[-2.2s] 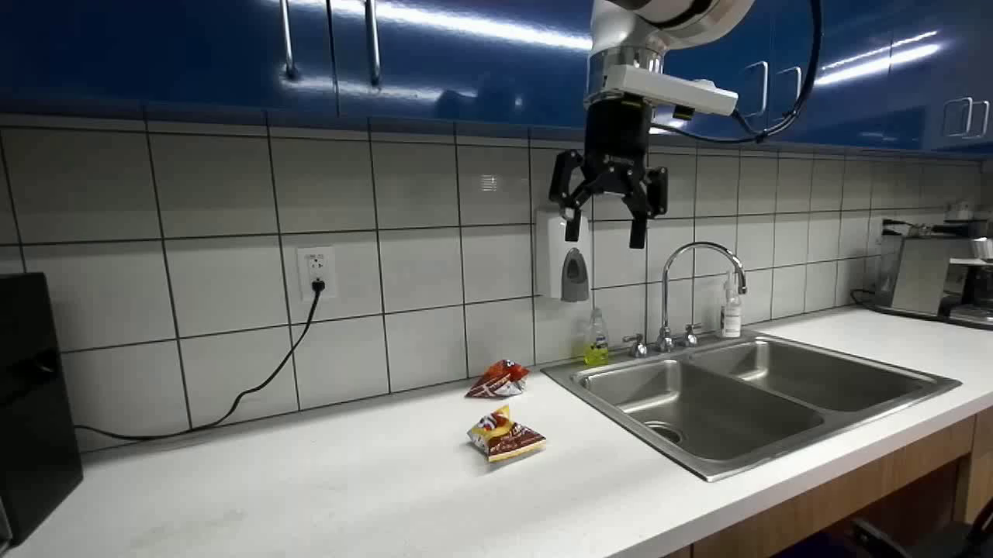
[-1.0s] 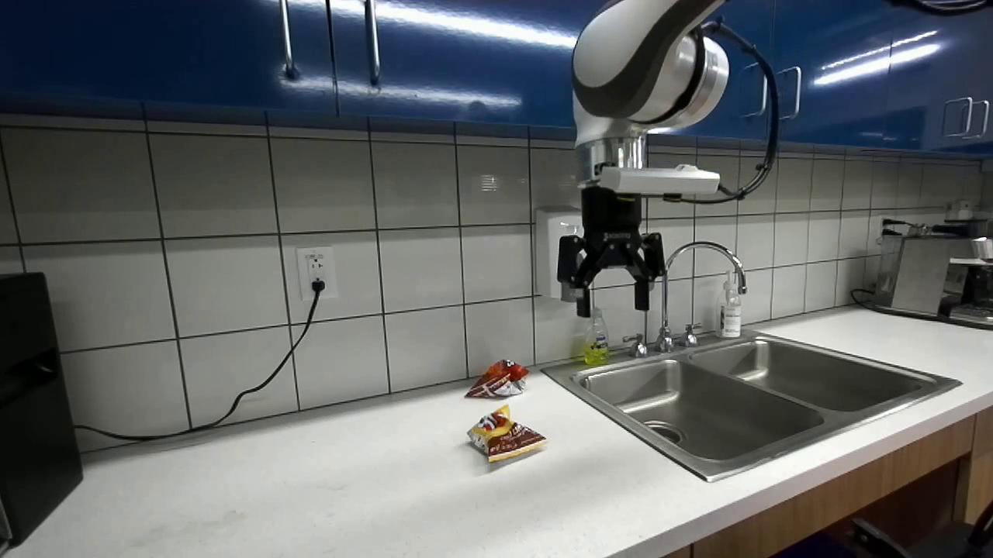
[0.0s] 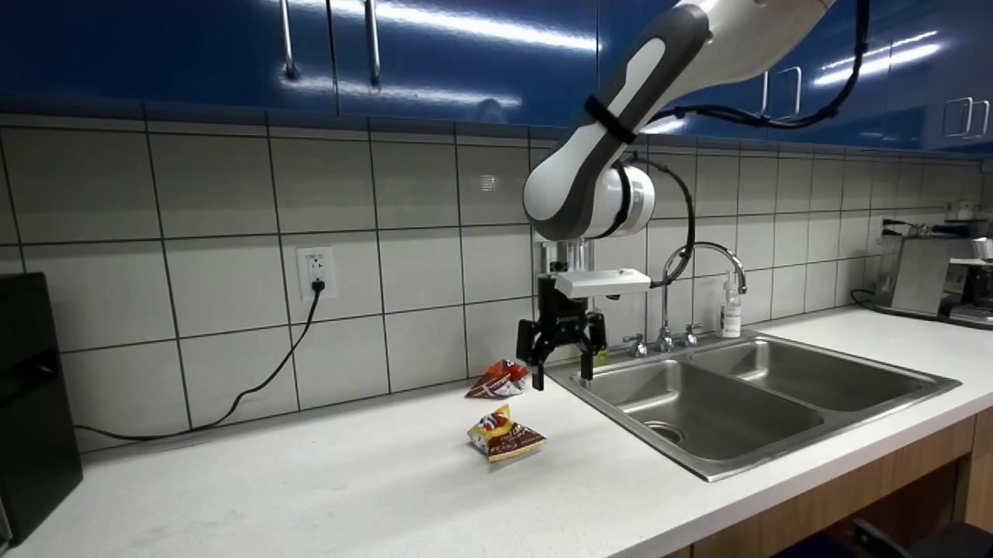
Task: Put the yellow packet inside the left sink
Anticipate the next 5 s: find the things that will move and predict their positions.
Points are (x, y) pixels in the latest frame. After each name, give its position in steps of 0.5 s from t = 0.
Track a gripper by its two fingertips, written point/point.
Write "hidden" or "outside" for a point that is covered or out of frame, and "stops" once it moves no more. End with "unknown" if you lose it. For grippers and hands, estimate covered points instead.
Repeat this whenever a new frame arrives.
gripper: (584, 378)/(541, 389) (555, 389)/(516, 402) (539, 400)/(502, 415) (526, 408)/(490, 424) (518, 413)/(482, 428) (517, 409)/(482, 426) (517, 409)/(483, 426) (510, 419)/(493, 428) (503, 427)/(503, 427) (504, 427)/(503, 427) (497, 407)/(496, 407)

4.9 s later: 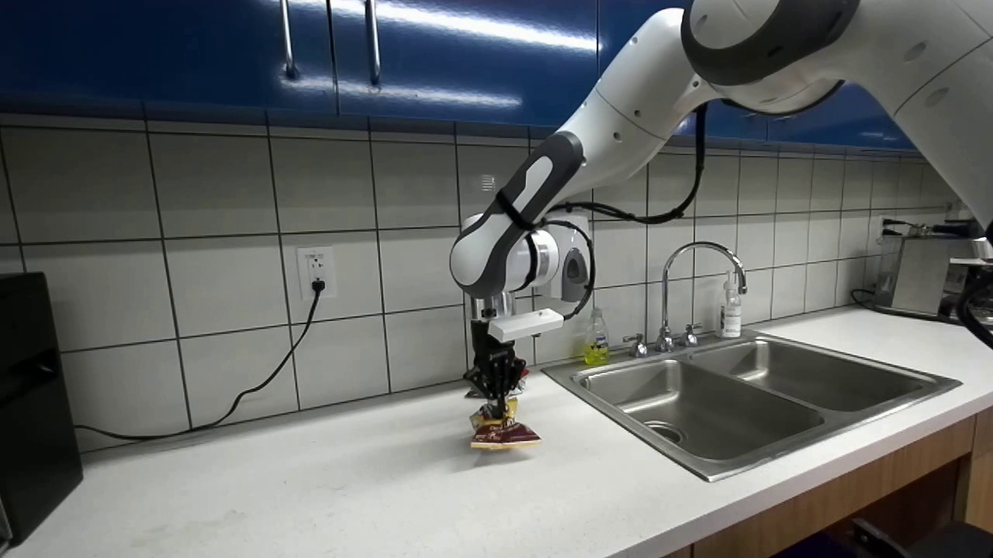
yellow and maroon snack packet: (501, 428) (500, 394) (521, 380) (588, 368) (646, 365) (688, 367) (704, 374) (707, 390) (710, 419) (710, 432) (709, 442)
gripper: (500, 416)/(500, 417) (496, 385)/(496, 385) (525, 366)/(524, 366) (588, 353)/(587, 353) (649, 352)/(649, 352) (689, 352)/(689, 352) (704, 358)/(704, 358) (706, 376)/(706, 376) (709, 408)/(709, 408) (709, 424)/(708, 424) (708, 434)/(708, 434)

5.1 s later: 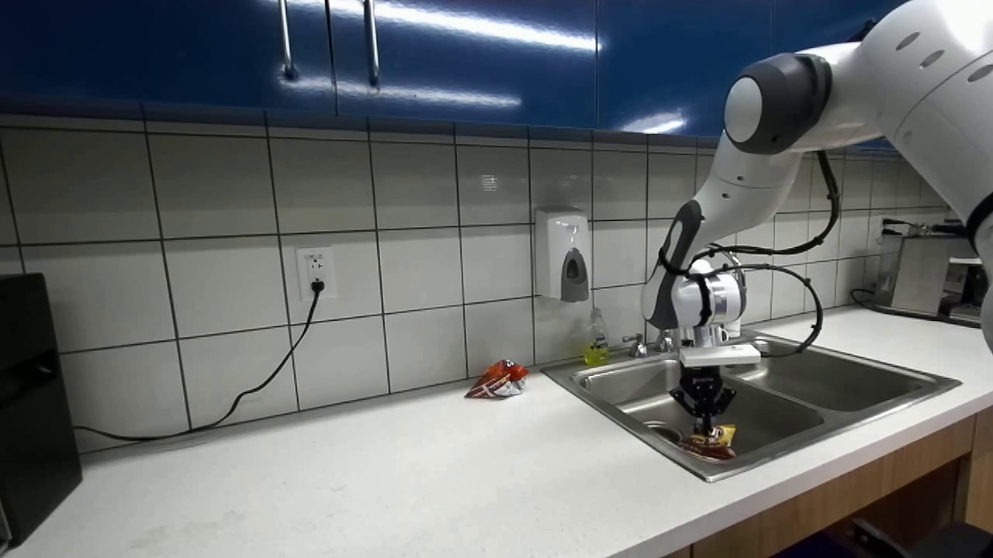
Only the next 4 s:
gripper: (708, 434)/(708, 434) (713, 434)/(698, 436) (702, 398)/(665, 401) (681, 376)/(641, 379) (675, 383)/(632, 389) (714, 395)/(669, 407) (734, 379)/(689, 392) stops

